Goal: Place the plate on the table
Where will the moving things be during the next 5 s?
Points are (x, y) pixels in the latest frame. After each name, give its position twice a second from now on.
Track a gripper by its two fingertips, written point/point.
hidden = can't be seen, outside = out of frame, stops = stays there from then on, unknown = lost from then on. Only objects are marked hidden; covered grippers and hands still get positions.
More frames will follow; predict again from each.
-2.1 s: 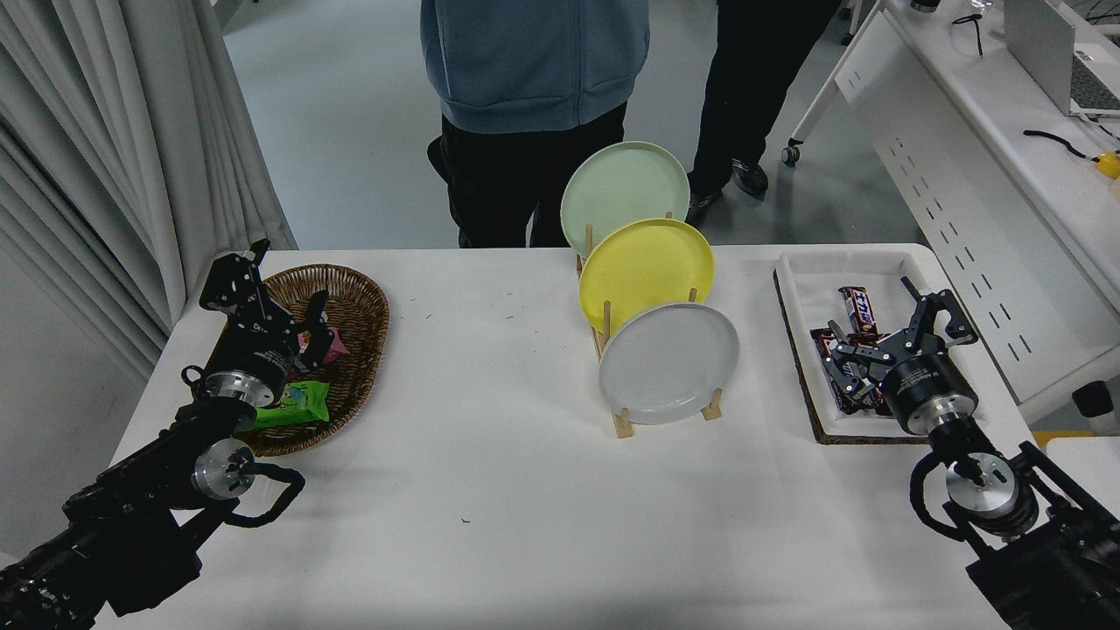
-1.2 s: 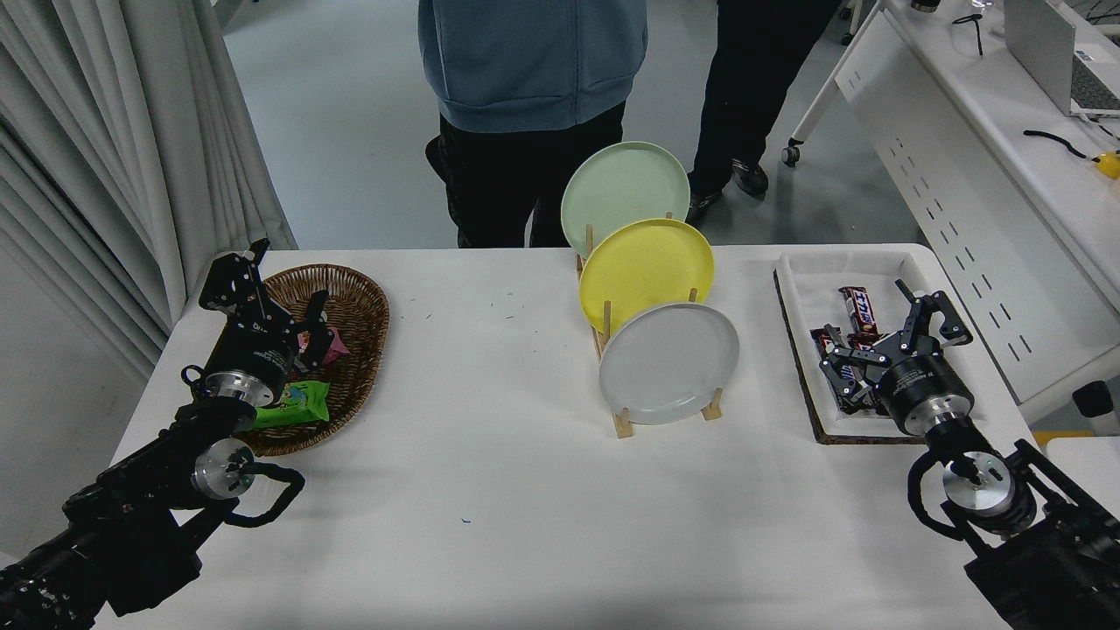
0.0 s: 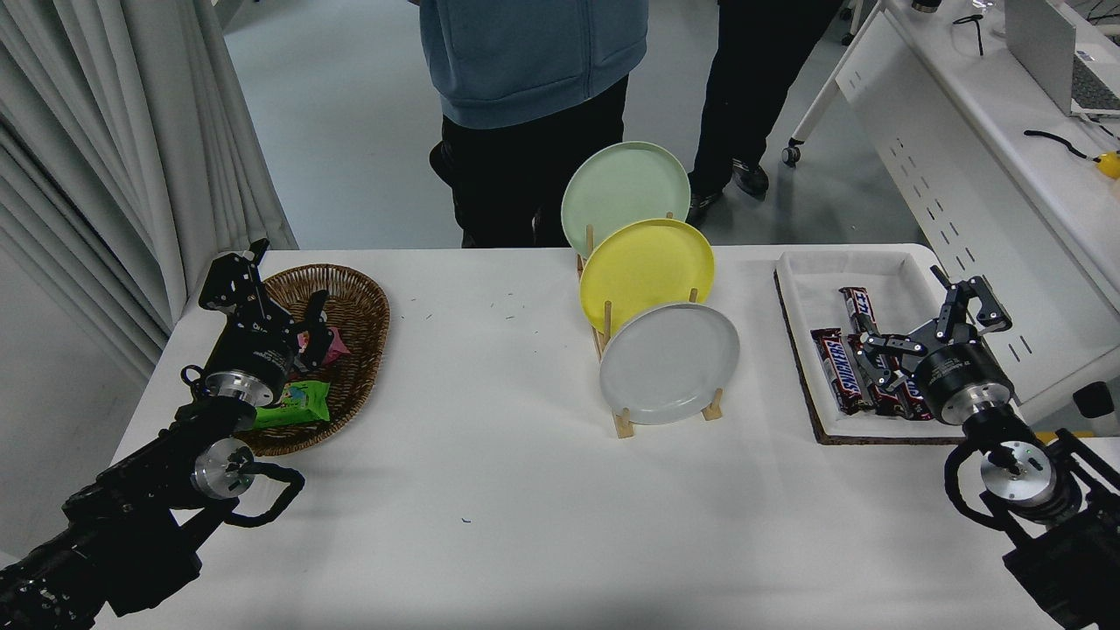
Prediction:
right gripper: (935, 268)/(857, 319) (945, 216)/(890, 282) (936, 218)/(918, 291) (941, 231)/(950, 304) (926, 259)/(952, 329) (887, 208)/(908, 282) (811, 222)/(818, 302) (745, 251)/(752, 333) (679, 278)/(685, 358) (665, 268)/(672, 347) (669, 250)/(675, 326)

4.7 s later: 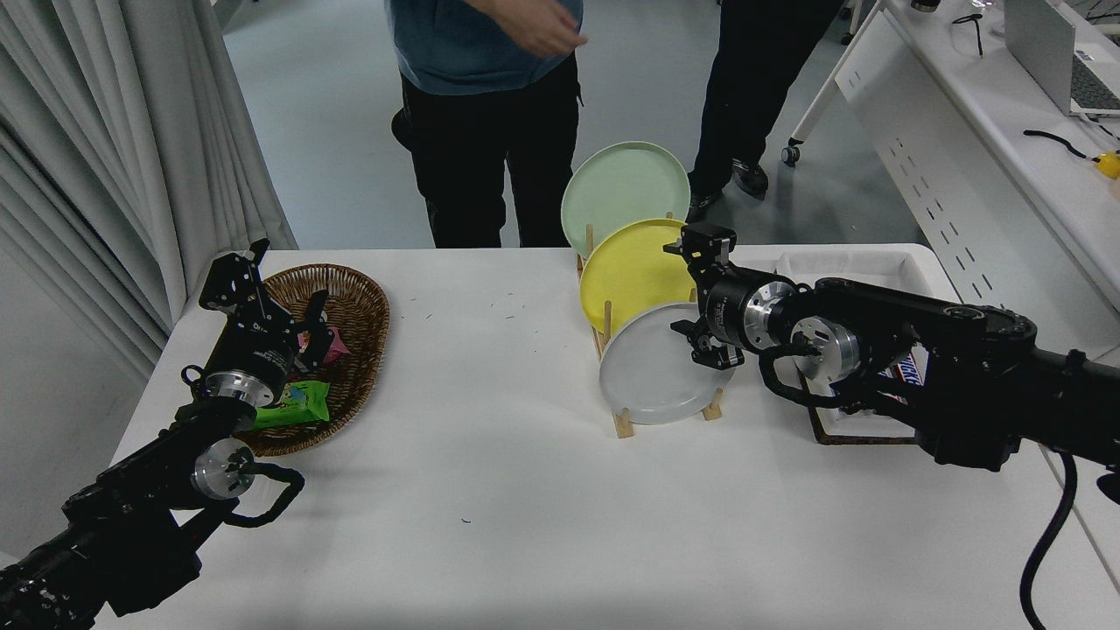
right gripper: (665, 247)/(672, 326) (672, 252)/(677, 326) (674, 262)/(676, 322) (677, 275)/(676, 315) (683, 284)/(678, 315) (684, 290)/(680, 316) (683, 292)/(679, 314) (683, 291)/(680, 311) (684, 293)/(682, 308) (684, 296)/(683, 305) (685, 276)/(683, 284)

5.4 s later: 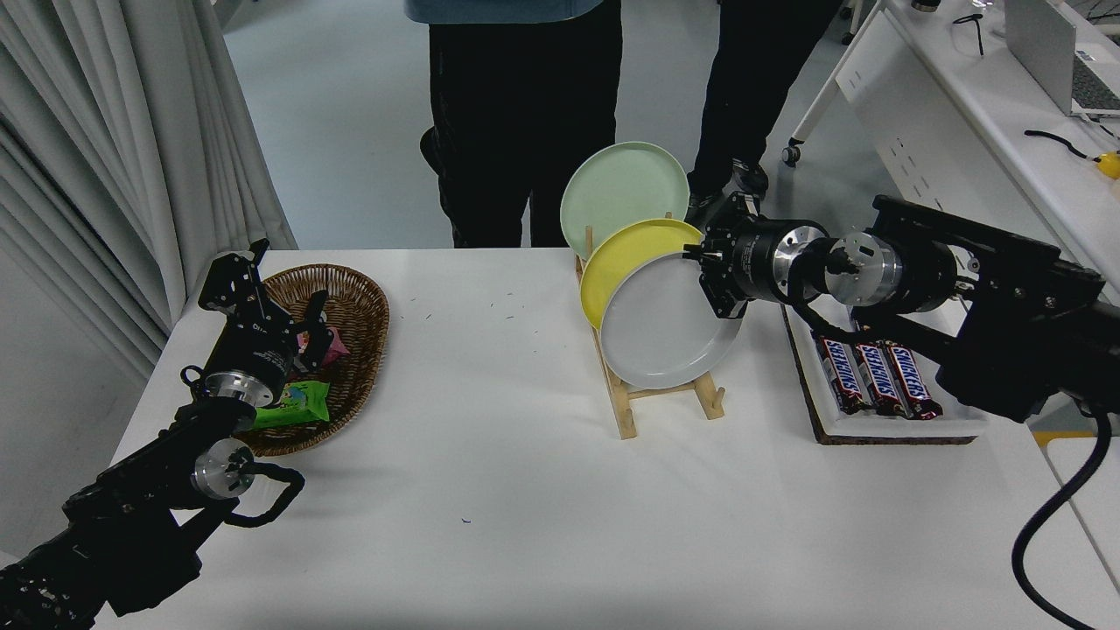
gray plate: (670, 320) (668, 257) (635, 241) (579, 290) (528, 363) (528, 429) (522, 454) (515, 476) (518, 493) (523, 501) (523, 509)
right gripper: (686, 247)/(684, 256) (687, 179)/(684, 187) (668, 155)/(665, 163) (623, 205)/(619, 213) (579, 285)/(574, 293) (581, 359)/(576, 366) (580, 395)/(578, 403) (575, 424)/(576, 432) (578, 445)/(580, 452) (584, 456)/(586, 463) (584, 463)/(585, 470)

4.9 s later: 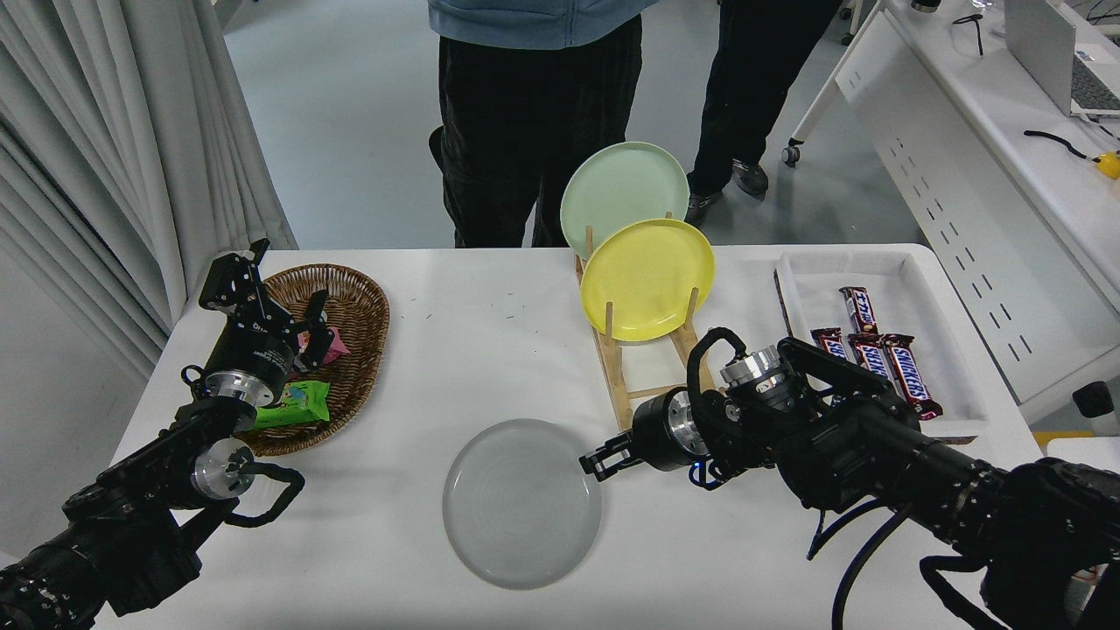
gray plate: (521, 504) (528, 523) (530, 526) (537, 512) (548, 490) (558, 497) (572, 504) stops
right gripper: (583, 459)/(585, 466) (588, 474)/(588, 481) (589, 476)/(590, 483) (594, 461)/(596, 468) (604, 439)/(605, 446) (612, 443)/(614, 450) (609, 441)/(589, 460) (589, 432)/(546, 476) (586, 350)/(539, 401) (636, 192)/(600, 266) (699, 92)/(665, 180)

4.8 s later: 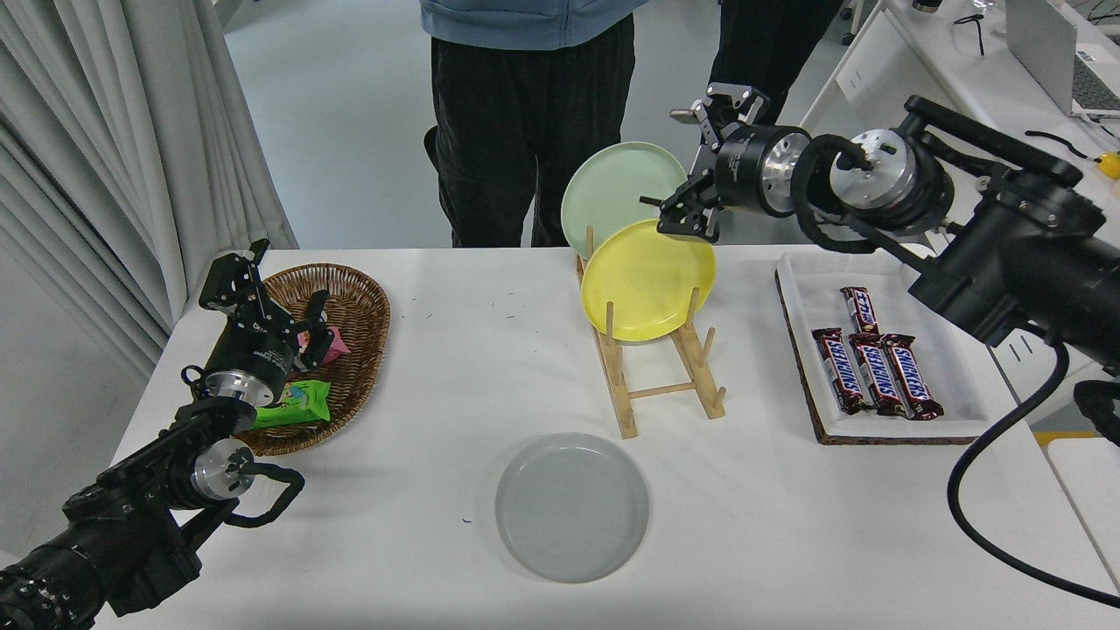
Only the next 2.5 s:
right gripper: (672, 114)/(641, 200) (738, 62)/(699, 153) (824, 85)/(762, 163) (861, 188)/(790, 245) (895, 244)/(820, 290) (899, 271)/(822, 316)

